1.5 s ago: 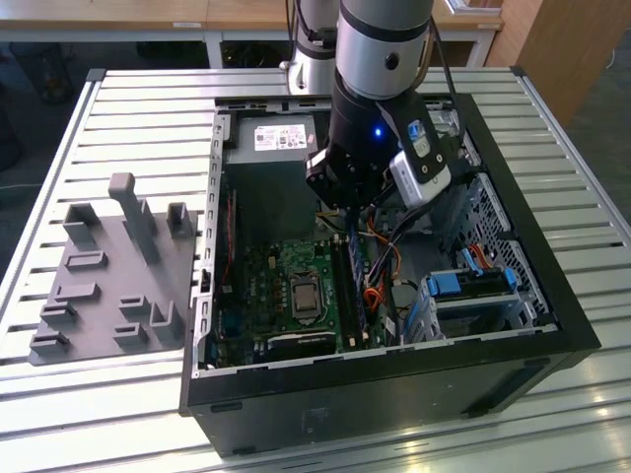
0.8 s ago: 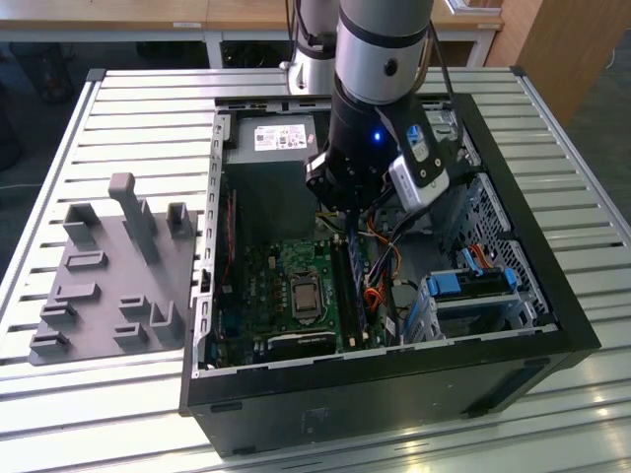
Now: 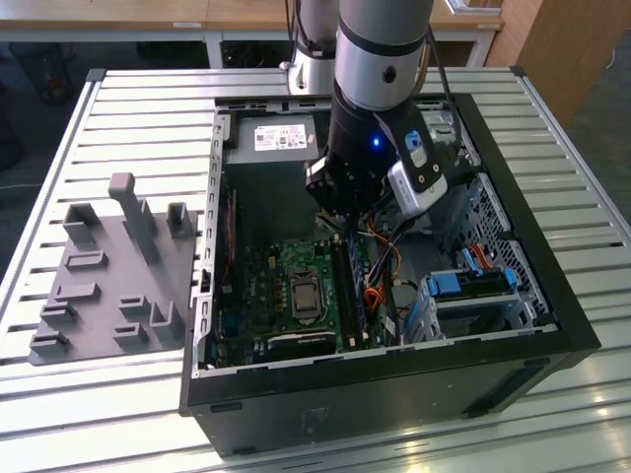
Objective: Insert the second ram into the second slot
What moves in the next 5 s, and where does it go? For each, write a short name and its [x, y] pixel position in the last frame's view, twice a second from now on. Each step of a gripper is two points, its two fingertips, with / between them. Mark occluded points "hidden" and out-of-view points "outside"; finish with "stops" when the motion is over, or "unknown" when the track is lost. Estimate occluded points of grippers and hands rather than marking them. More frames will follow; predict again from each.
black robot gripper: [349, 243]/[357, 243] [349, 245]/[356, 245] [348, 247]/[356, 247] [348, 248]/[356, 248] [348, 249]/[356, 249] [347, 250]/[355, 250] [347, 251]/[355, 251] [346, 253]/[354, 253] stops

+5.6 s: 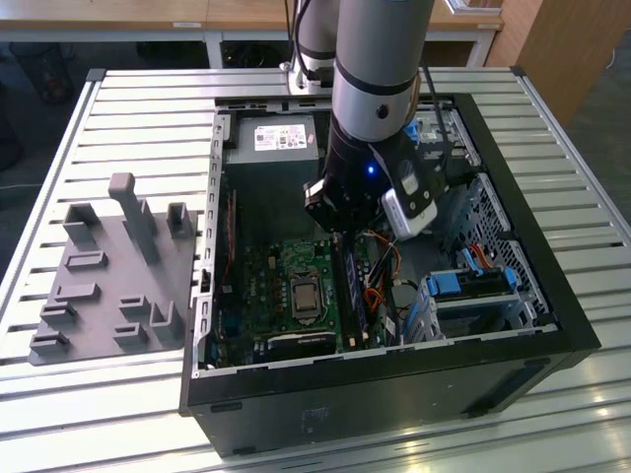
dark RAM stick: [350, 268] [350, 270] [350, 270] [349, 271] [349, 272] [349, 273] [348, 275] [348, 275] [347, 276] [347, 278] [348, 281]
black robot gripper: [345, 257]/[353, 257] [345, 259]/[353, 259] [345, 260]/[353, 260] [344, 261]/[352, 261] [344, 262]/[352, 262] [344, 264]/[352, 264] [343, 265]/[351, 265] [343, 265]/[351, 265] [343, 266]/[351, 266] [343, 269]/[351, 269] [344, 272]/[351, 272]

